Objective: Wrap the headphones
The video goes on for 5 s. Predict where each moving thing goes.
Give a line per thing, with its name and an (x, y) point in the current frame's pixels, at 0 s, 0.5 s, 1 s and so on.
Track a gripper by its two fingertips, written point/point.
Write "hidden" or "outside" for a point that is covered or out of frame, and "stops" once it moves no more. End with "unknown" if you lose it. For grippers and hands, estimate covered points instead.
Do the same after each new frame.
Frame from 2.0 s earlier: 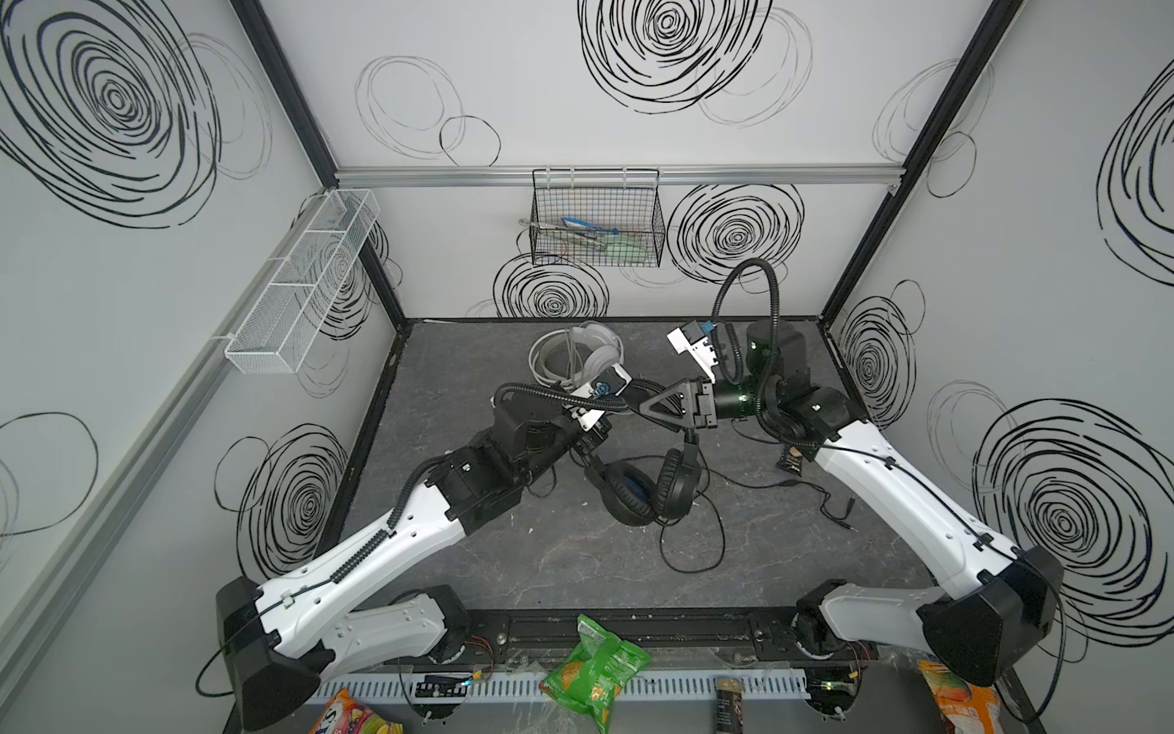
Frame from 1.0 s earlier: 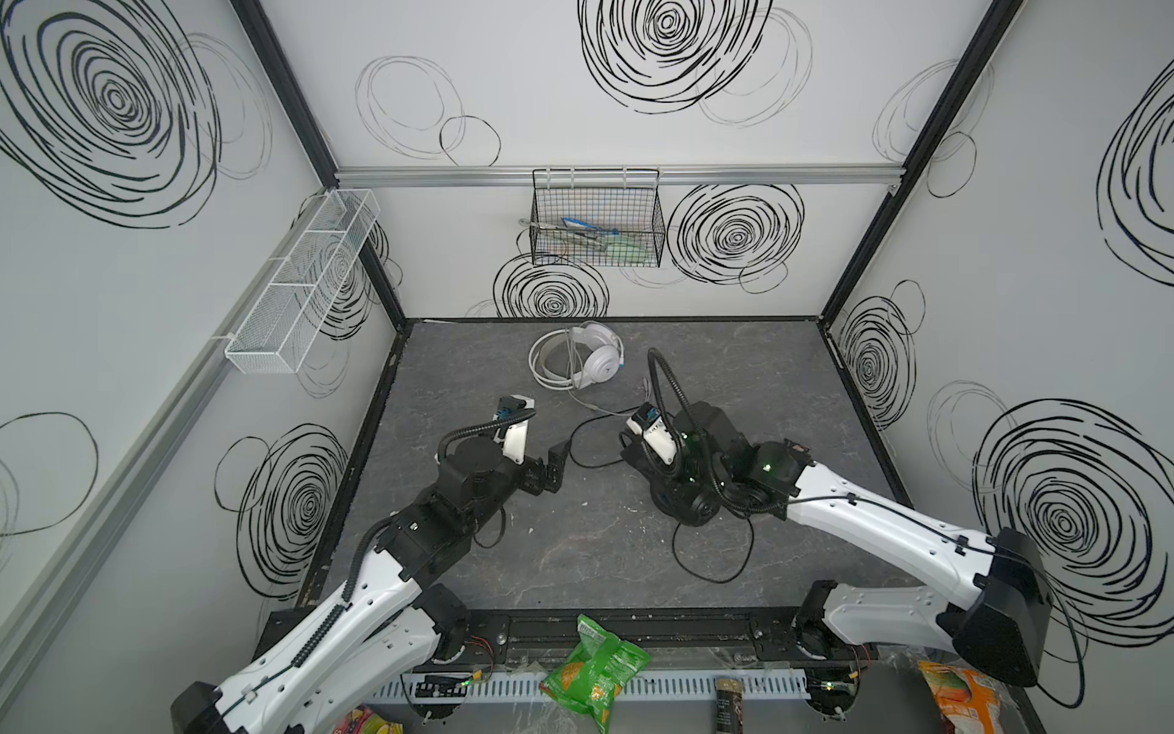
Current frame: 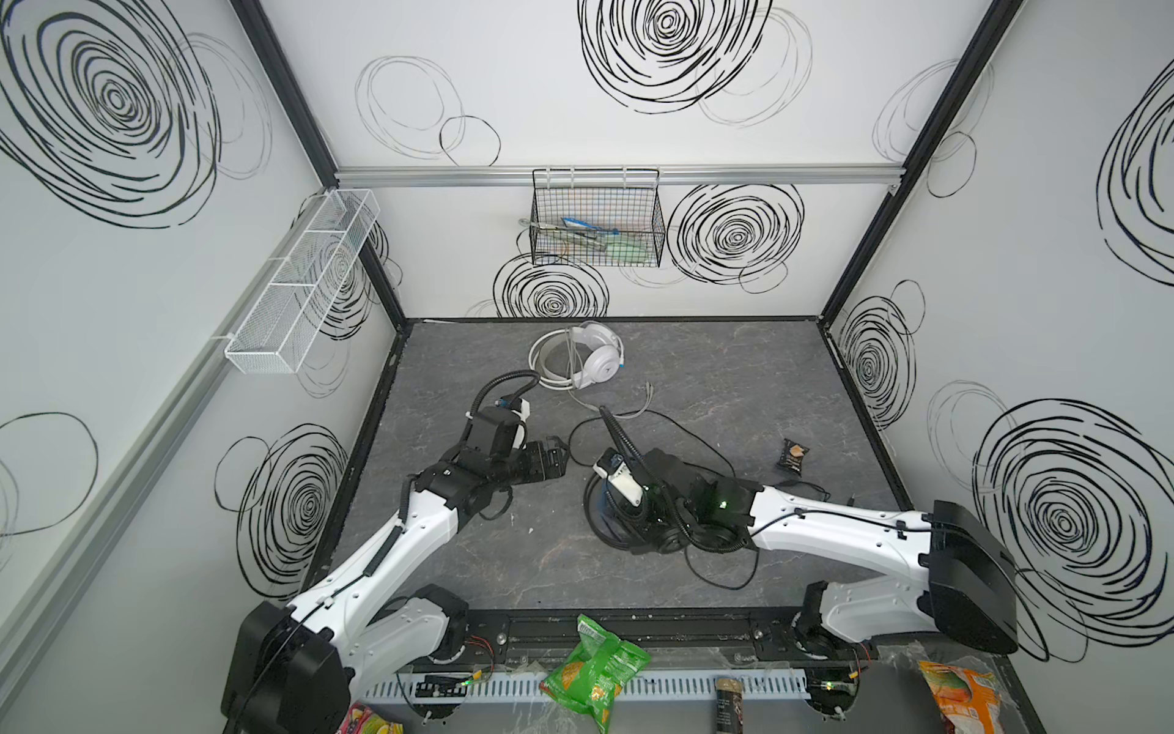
black and blue wired headphones: (638, 505) (642, 505) (642, 505) (641, 505) (631, 473) (609, 412) (595, 382) (588, 361) (586, 349) (583, 345) (580, 339)
robot's left gripper: (529, 458)/(569, 451) (552, 489)/(594, 488) (573, 496)/(611, 502) (591, 496)/(602, 499) (569, 451)/(571, 452) (532, 380)/(535, 381) (524, 341)/(526, 342) (508, 325)/(511, 325) stops
robot's right gripper: (606, 511)/(622, 485) (637, 462)/(672, 433) (653, 451)/(690, 427) (665, 445)/(703, 424) (675, 446)/(712, 421) (672, 449)/(702, 412) (660, 477)/(679, 436) (651, 464)/(660, 445) stops

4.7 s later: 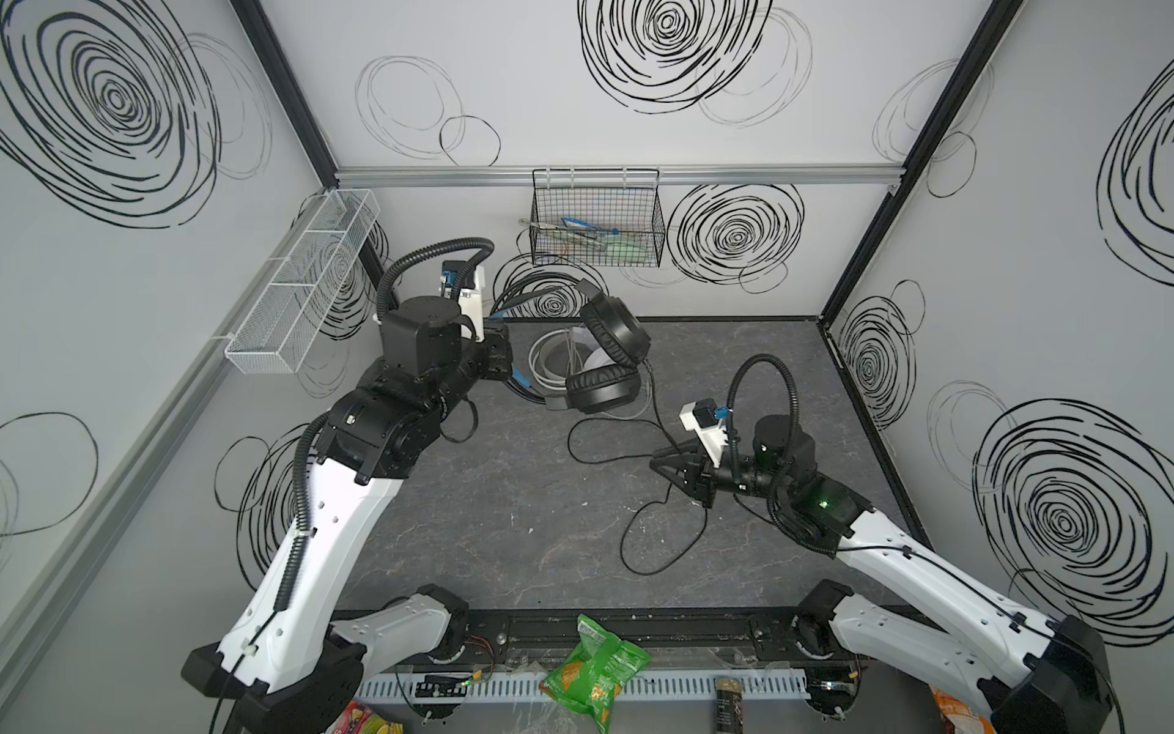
black and blue wired headphones: (580, 345) (580, 335) (575, 322) (569, 309) (569, 299) (569, 295) (569, 295) (564, 298) (571, 341) (580, 394) (606, 453)
robot's left gripper: (499, 323)/(501, 323) (501, 320)/(504, 320) (496, 302)/(498, 302) (486, 296)/(489, 296) (486, 287)/(489, 286) (485, 283)/(487, 283) (486, 283)/(489, 283) (486, 288)/(489, 288) (472, 308)/(475, 307) (481, 363)/(483, 363) (549, 402)/(551, 404)
robot's right gripper: (651, 464)/(654, 455) (643, 468)/(653, 447) (636, 463)/(641, 452) (647, 478)/(650, 470) (642, 487)/(651, 465) (649, 498)/(658, 471) (630, 497)/(636, 471) (620, 489)/(622, 482) (662, 469)/(663, 468) (687, 376)/(688, 375) (646, 354)/(646, 354)

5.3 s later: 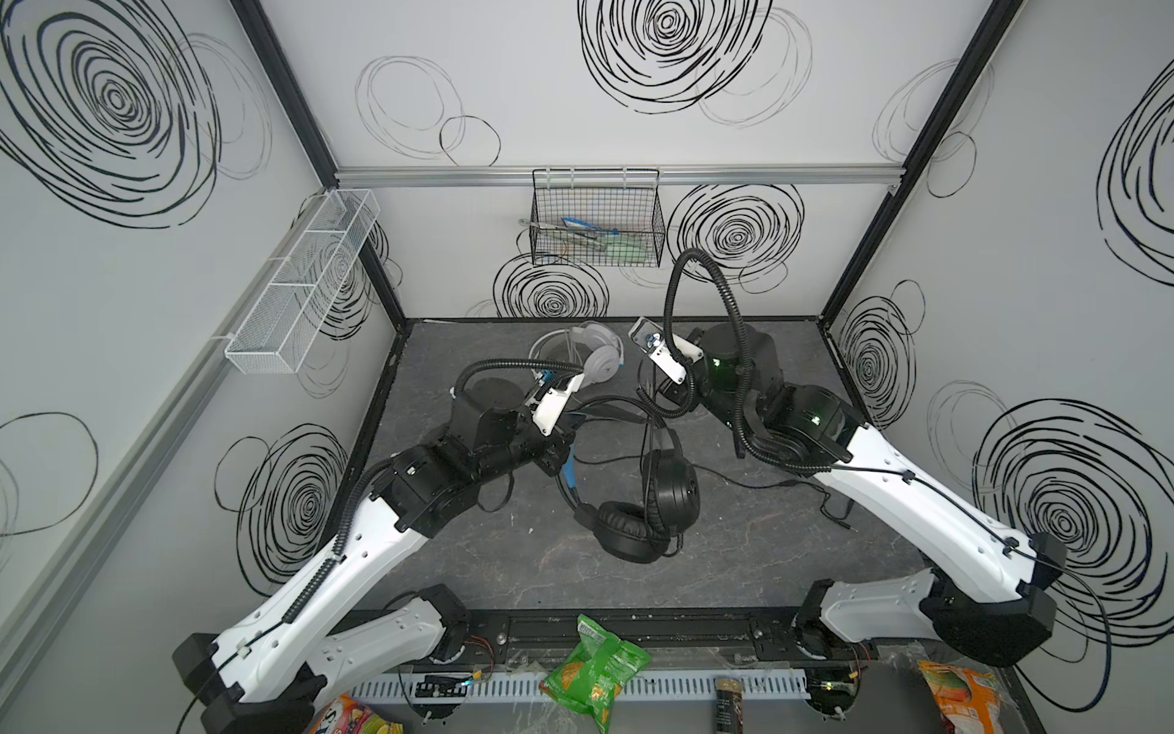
black and blue wired headphones: (633, 483) (646, 490) (661, 470) (677, 435) (684, 380) (673, 331) (662, 281) (651, 296) (639, 327) (627, 358) (624, 416)
robot's left gripper: (581, 416)/(583, 417) (602, 413)/(604, 415) (611, 386)/(613, 388) (616, 350)/(618, 351) (615, 320)/(618, 320) (606, 292)/(608, 293) (571, 272)/(573, 272) (532, 260)/(534, 260) (537, 293)/(539, 293) (545, 337)/(547, 337) (558, 366)/(561, 367)
robot's right gripper: (663, 343)/(664, 342) (672, 352)/(679, 344) (670, 347)/(679, 339) (656, 369)/(671, 355) (641, 373)/(654, 361) (634, 387)/(640, 382) (633, 409)/(634, 409) (626, 456)/(626, 456) (600, 462)/(600, 461) (624, 400)/(624, 400) (643, 395)/(644, 394)

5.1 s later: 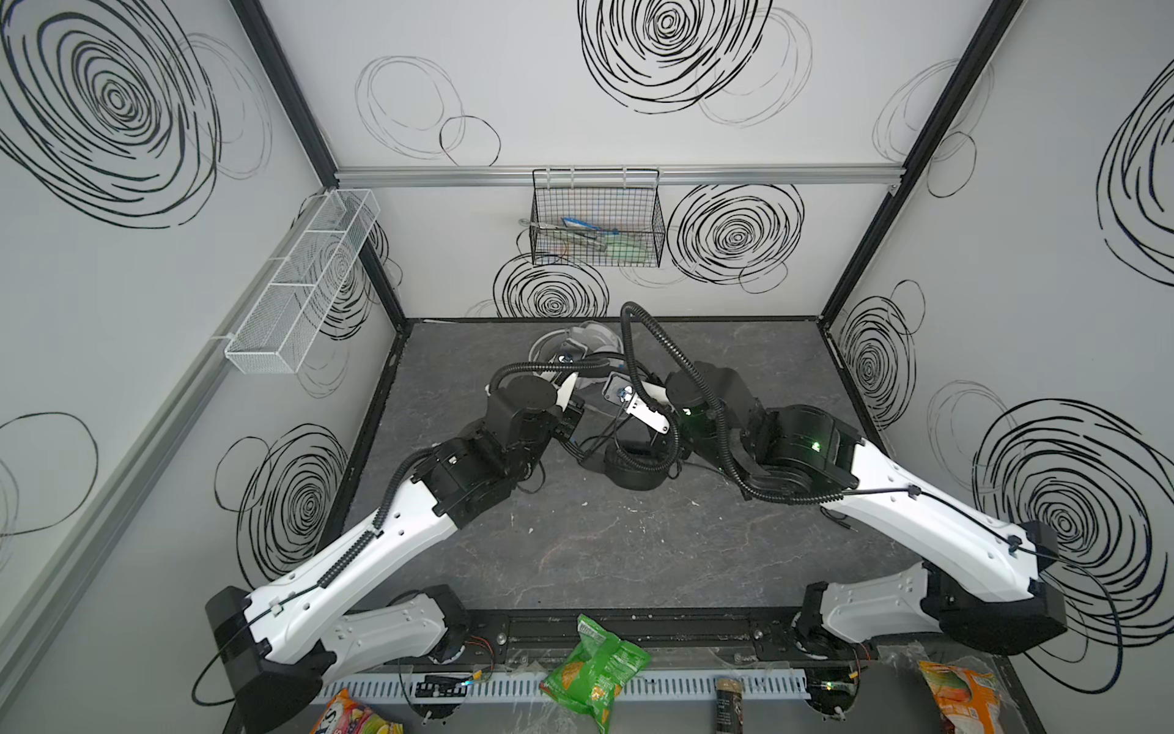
black and blue wired headphones: (624, 428) (616, 459) (626, 466) (640, 427) (654, 388) (668, 349) (664, 338) (640, 308) (587, 273) (572, 275) (579, 325)
robot's left gripper: (563, 373)/(565, 374) (564, 396)/(566, 397) (568, 398)/(570, 400) (574, 353)/(576, 355) (579, 317)/(581, 318) (589, 301)/(591, 302) (586, 298)/(588, 298) (566, 284)/(568, 284) (508, 276)/(509, 276) (492, 283)/(494, 281) (497, 324)/(499, 323)
robot's right gripper: (646, 392)/(647, 391) (674, 368)/(678, 363) (722, 332)/(730, 327) (708, 352)/(731, 339) (681, 401)/(709, 372) (653, 411)/(674, 381) (623, 404)/(641, 385) (600, 412)/(602, 408) (612, 435)/(613, 435) (598, 494)/(598, 493) (581, 485)/(581, 484)

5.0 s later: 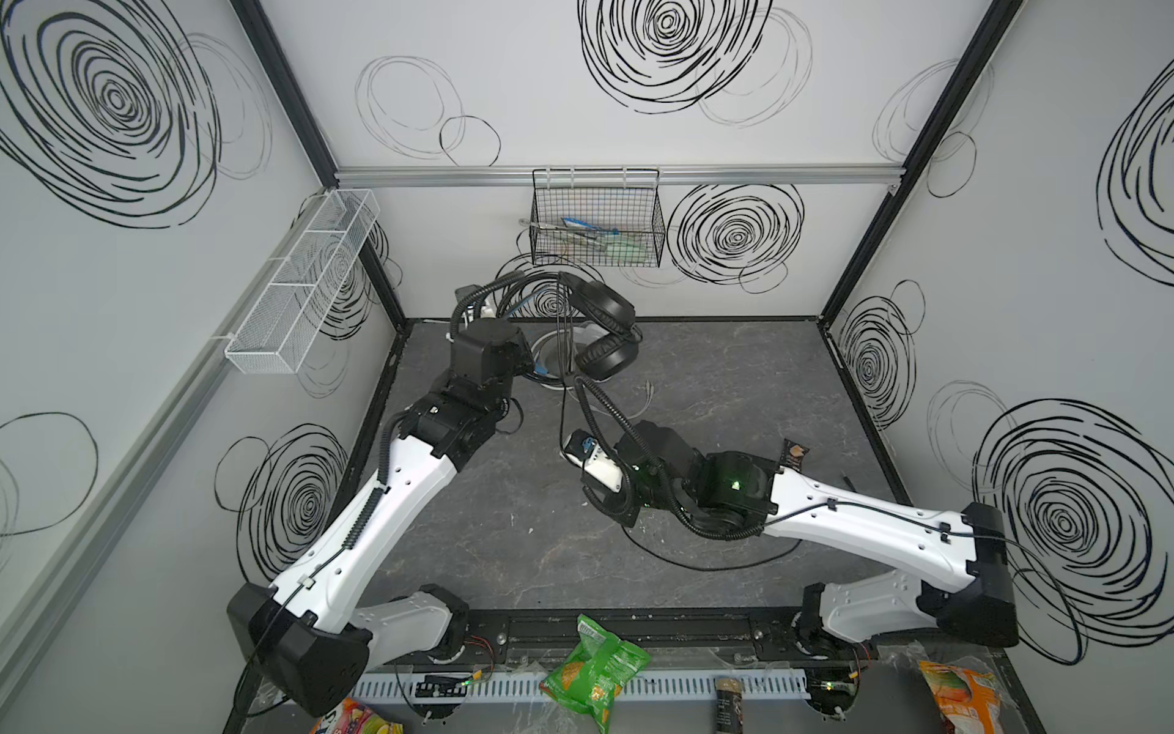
black and blue wired headphones: (580, 328) (593, 398) (595, 417) (598, 436) (597, 454) (605, 465) (633, 422) (668, 345) (655, 274) (639, 226) (613, 296)
robot's left gripper: (499, 328)/(501, 328) (519, 361)/(521, 361) (531, 379)/(533, 380) (532, 388)/(534, 389) (540, 397)/(542, 398) (549, 405)/(551, 407) (564, 363)/(566, 364) (585, 291)/(587, 291) (573, 252)/(575, 252) (545, 219)/(548, 218) (522, 295)/(524, 295)
robot's right gripper: (582, 482)/(583, 481) (614, 432)/(615, 431) (640, 415)/(640, 414) (633, 420)/(633, 419) (656, 395)/(659, 390) (693, 354)/(699, 350) (698, 342)/(704, 339) (651, 372)/(658, 366) (627, 398)/(631, 393) (609, 427)/(610, 425) (599, 474)/(599, 474)

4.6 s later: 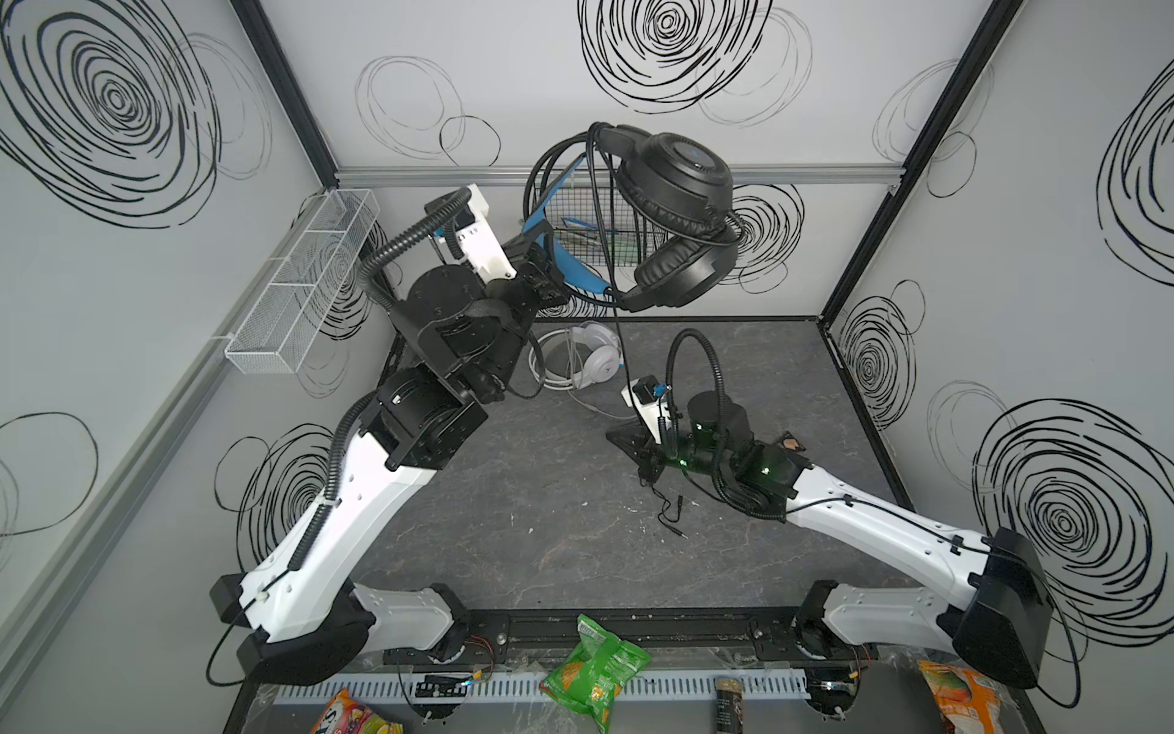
black and blue wired headphones: (637, 220) (609, 307) (601, 373) (597, 433) (611, 446) (635, 420) (648, 374) (645, 345) (638, 333) (637, 328) (637, 320)
robot's left gripper: (543, 224)/(546, 223) (520, 305)/(522, 305) (526, 339)/(529, 340) (536, 382)/(538, 383) (555, 390)/(557, 391) (570, 358)/(572, 359) (572, 315)/(574, 316) (567, 295)/(569, 295) (564, 292)/(566, 292) (561, 291)/(564, 291) (561, 282)/(563, 282)
robot's right gripper: (607, 434)/(608, 433) (598, 478)/(598, 477) (628, 398)/(631, 395) (652, 380)/(656, 373) (690, 345)/(697, 339) (688, 363)/(697, 356) (660, 388)/(675, 372) (650, 403)/(671, 379) (652, 399)/(675, 377) (650, 406)/(676, 381) (640, 405)/(668, 380)

